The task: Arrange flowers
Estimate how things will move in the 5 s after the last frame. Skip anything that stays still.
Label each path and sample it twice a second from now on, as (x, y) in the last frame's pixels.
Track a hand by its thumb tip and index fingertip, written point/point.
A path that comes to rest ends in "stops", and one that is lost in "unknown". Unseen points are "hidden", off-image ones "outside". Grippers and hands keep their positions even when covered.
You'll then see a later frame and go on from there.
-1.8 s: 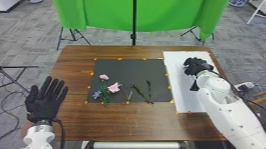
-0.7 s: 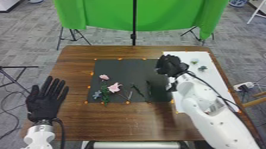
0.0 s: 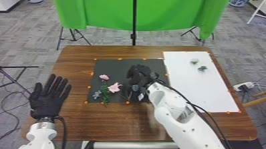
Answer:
round blue flower head: (135, 87) (135, 88) (137, 88) hidden (127, 88) (127, 88) (129, 88) stops
left hand: (39, 84)/(53, 75) (38, 85)/(53, 76) (39, 85)/(54, 76) (40, 84)/(55, 76) (41, 84)/(56, 76) (43, 83)/(57, 75) (44, 83)/(58, 76) (44, 84)/(59, 76) (42, 85)/(57, 77) stops
right hand: (132, 84)/(128, 77) (134, 90)/(133, 84) (136, 89)/(135, 84) (131, 89)/(129, 82) (127, 88)/(125, 82) (126, 89)/(124, 83) (131, 87)/(128, 81) (134, 83)/(133, 74) (181, 68)/(184, 59) (199, 65)/(202, 57) (197, 71)/(198, 65)

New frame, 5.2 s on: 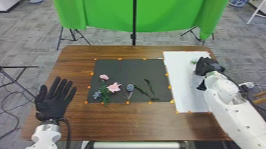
left hand: (44, 87)/(58, 78) (43, 86)/(58, 77) (46, 82)/(61, 73) (47, 79)/(61, 70) (46, 78)/(59, 69) (44, 77)/(58, 68) (44, 76)/(58, 67) (45, 76)/(59, 67) (46, 76)/(59, 67) (48, 77)/(62, 68) (50, 78)/(64, 69)
right hand: (197, 73)/(197, 68) (165, 72)/(165, 67) (140, 77)/(139, 73) (143, 84)/(141, 79) (161, 73)/(160, 67) (178, 63)/(179, 55) (185, 61)/(186, 53) (185, 64)/(185, 58) (185, 67)/(183, 63) (169, 79)/(167, 74) (158, 88)/(156, 83)

